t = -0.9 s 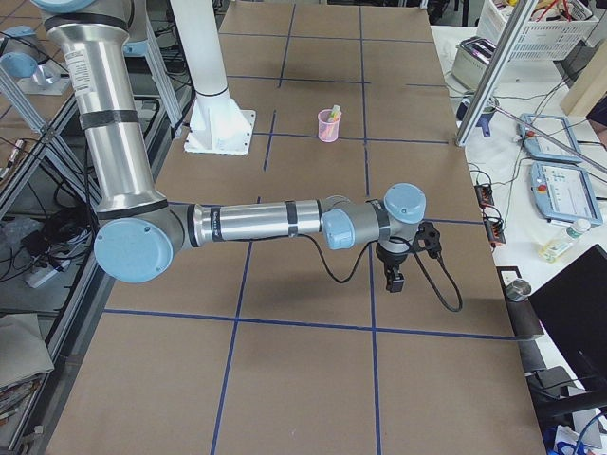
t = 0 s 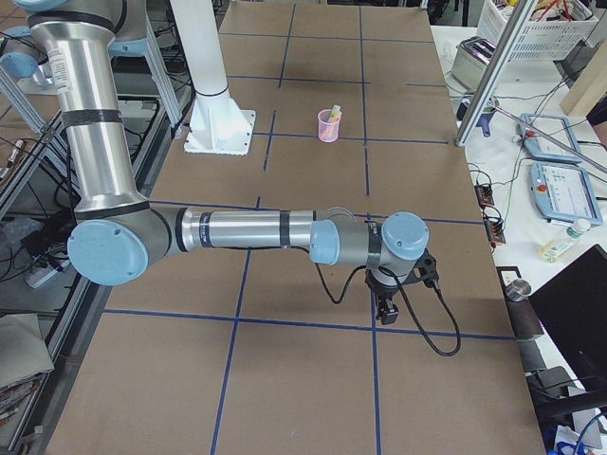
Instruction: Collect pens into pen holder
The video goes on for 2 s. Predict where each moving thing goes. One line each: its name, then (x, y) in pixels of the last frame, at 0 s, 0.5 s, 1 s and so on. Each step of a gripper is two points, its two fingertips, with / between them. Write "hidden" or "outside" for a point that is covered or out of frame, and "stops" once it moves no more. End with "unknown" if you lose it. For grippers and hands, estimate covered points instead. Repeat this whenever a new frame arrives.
robot's right gripper: (369, 282)/(380, 315) (356, 283)/(366, 316) (349, 287)/(358, 320) (348, 288)/(357, 321) (341, 291)/(346, 324)

